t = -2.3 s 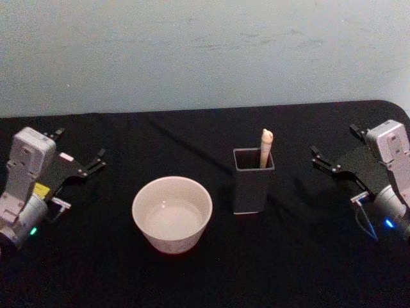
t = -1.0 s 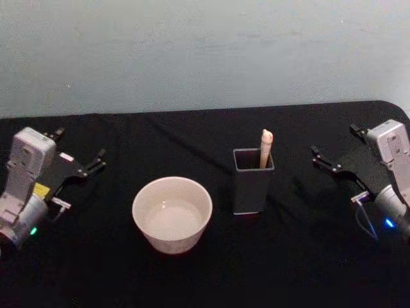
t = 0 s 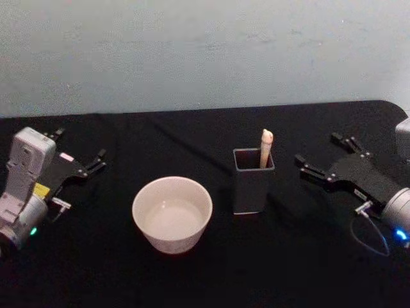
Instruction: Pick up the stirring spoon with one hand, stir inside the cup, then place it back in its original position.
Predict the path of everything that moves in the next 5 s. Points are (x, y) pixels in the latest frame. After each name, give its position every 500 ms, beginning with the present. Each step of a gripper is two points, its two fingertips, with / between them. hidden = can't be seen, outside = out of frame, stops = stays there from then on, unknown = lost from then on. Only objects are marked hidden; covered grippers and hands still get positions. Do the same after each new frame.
metal spoon with cream bear handle: (263, 164) (263, 164) (263, 164) (263, 164) (263, 164) (263, 164) (264, 163) (268, 162) (268, 162) (268, 158) (269, 146)
robot's right gripper: (300, 159)/(334, 137) (280, 159)/(313, 138) (263, 154)/(295, 135) (255, 148)/(287, 130) (254, 144)/(286, 126) (254, 145)/(286, 126) (258, 141)/(281, 128) (266, 138)/(275, 133) (267, 138)/(274, 134) (265, 132)/(272, 128) (272, 115)/(279, 112)

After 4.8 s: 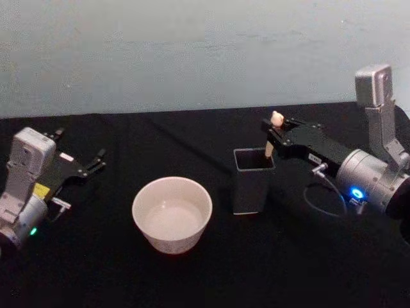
metal spoon with cream bear handle: (268, 151) (272, 137) (271, 121) (259, 112) (231, 131) (211, 158) (202, 173) (200, 176) (200, 176) (196, 178) (181, 184)
robot's right gripper: (268, 123)/(275, 119) (276, 106)/(283, 103) (279, 85)/(286, 83) (265, 74)/(272, 72) (230, 96)/(237, 93) (209, 125)/(215, 120) (196, 142)/(203, 137) (195, 146)/(201, 141) (195, 146)/(201, 141) (193, 145)/(199, 140) (173, 153)/(179, 148)

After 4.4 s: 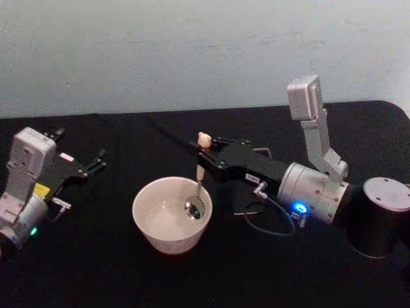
metal spoon with cream bear handle: (199, 176) (184, 183) (169, 190) (157, 193) (166, 184) (184, 185) (187, 196) (171, 195) (156, 194) (175, 186) (187, 182)
robot's right gripper: (194, 145)/(200, 140) (177, 150)/(183, 145) (155, 164)/(162, 158) (146, 165)/(152, 159) (157, 155)/(164, 150) (179, 153)/(185, 148) (179, 174)/(185, 168) (156, 182)/(162, 175) (147, 165)/(153, 159) (165, 149)/(172, 144) (186, 155)/(193, 150)

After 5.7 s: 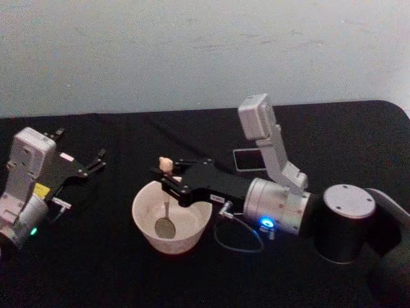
metal spoon with cream bear handle: (165, 199) (175, 195) (184, 192) (183, 193) (168, 193) (171, 177) (186, 181) (179, 191) (181, 163) (198, 140) (221, 123)
robot's right gripper: (156, 171)/(162, 165) (154, 152)/(160, 146) (177, 149)/(184, 143) (174, 172)/(179, 165) (154, 167)/(160, 161) (159, 148)/(166, 142) (180, 154)/(186, 148) (169, 164)/(176, 157) (177, 129)/(184, 124) (192, 108)/(199, 104) (228, 87)/(235, 84)

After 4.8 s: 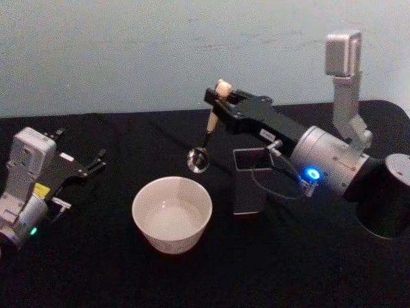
metal spoon with cream bear handle: (209, 127) (238, 117) (261, 115) (269, 125) (265, 140) (261, 151) (260, 158) (259, 163) stops
robot's right gripper: (211, 94)/(218, 90) (244, 83)/(251, 80) (268, 81)/(275, 79) (275, 91)/(283, 89) (266, 111)/(273, 108) (260, 124)/(268, 121) (258, 132)/(265, 130) (258, 139)/(265, 136) (258, 141)/(265, 138) (258, 141)/(265, 138) (251, 143)/(270, 135)

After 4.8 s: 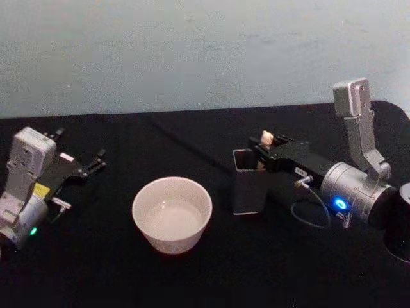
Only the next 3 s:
robot's right gripper: (255, 141)/(267, 137) (247, 144)/(274, 134) (247, 128)/(281, 115) (288, 86)/(329, 79) (295, 133)/(334, 126) stops

